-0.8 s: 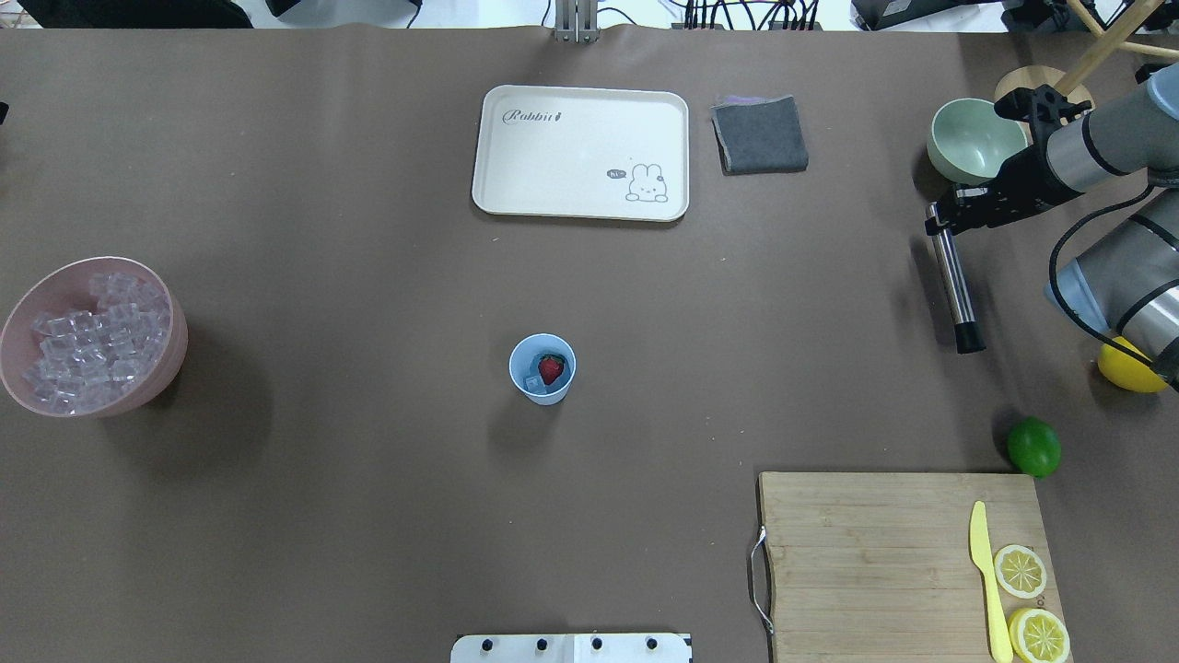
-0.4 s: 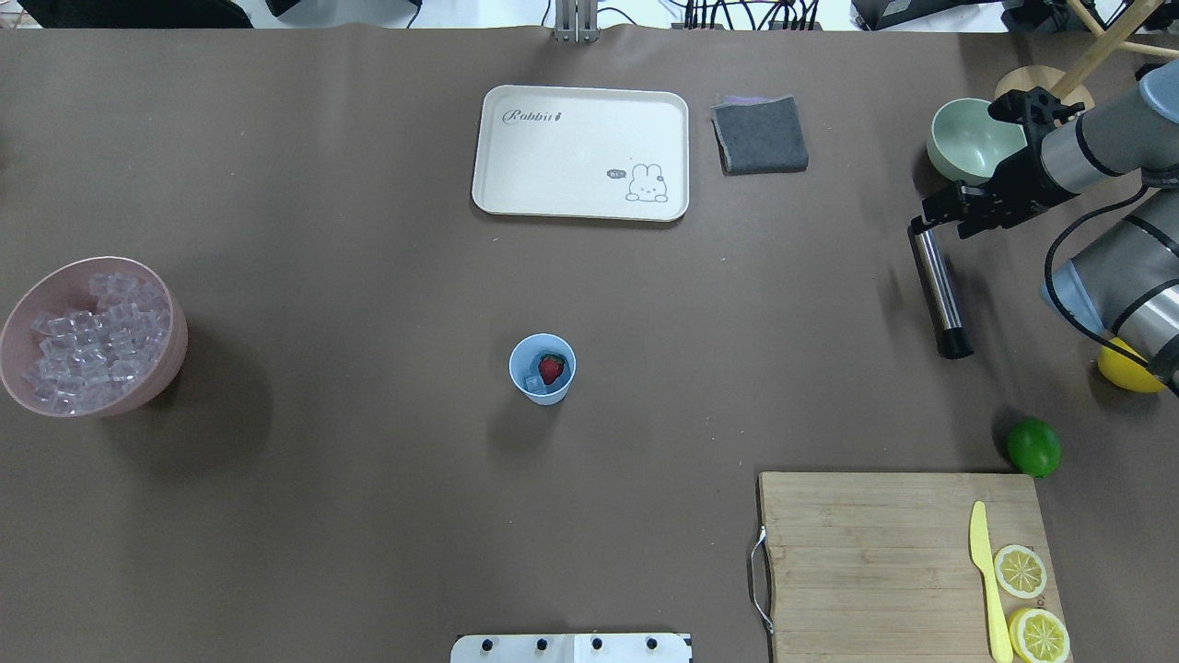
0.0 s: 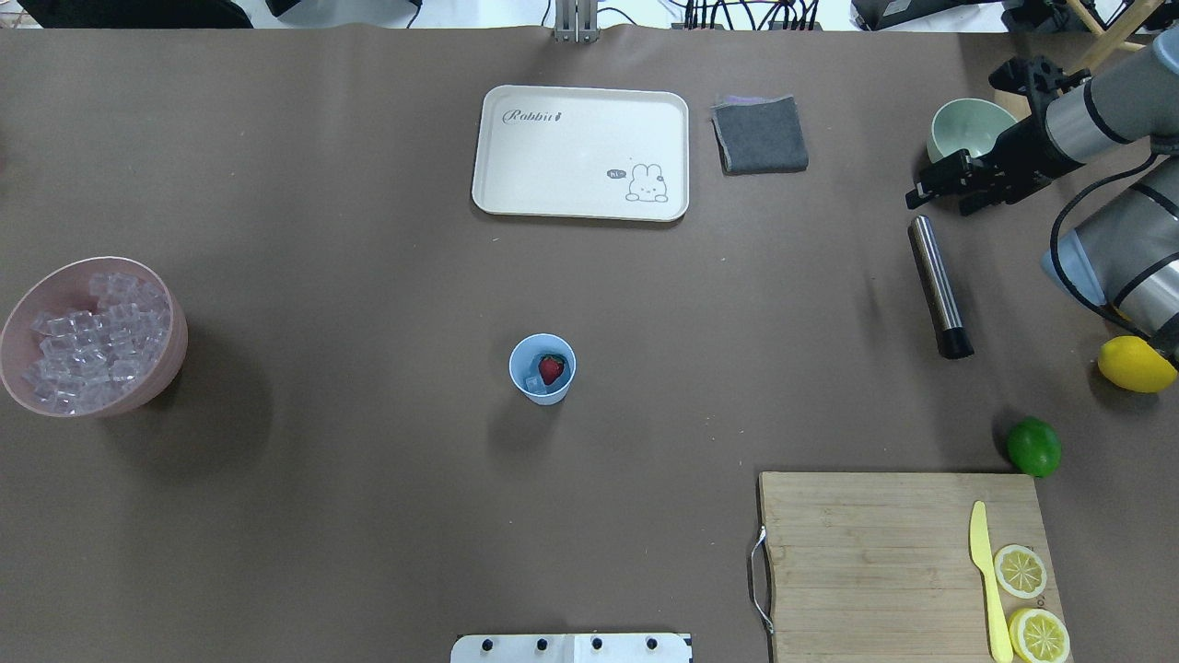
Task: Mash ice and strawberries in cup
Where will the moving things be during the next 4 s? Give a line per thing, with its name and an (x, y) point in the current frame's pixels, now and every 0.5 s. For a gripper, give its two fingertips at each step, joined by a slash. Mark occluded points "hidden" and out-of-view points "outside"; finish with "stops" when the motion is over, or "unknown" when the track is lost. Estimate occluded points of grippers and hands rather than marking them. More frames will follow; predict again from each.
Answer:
robot's right gripper: (906, 203)/(955, 209) (954, 103)/(1005, 109) (1070, 27)/(1126, 33) (1177, 32)/outside outside outside outside outside outside

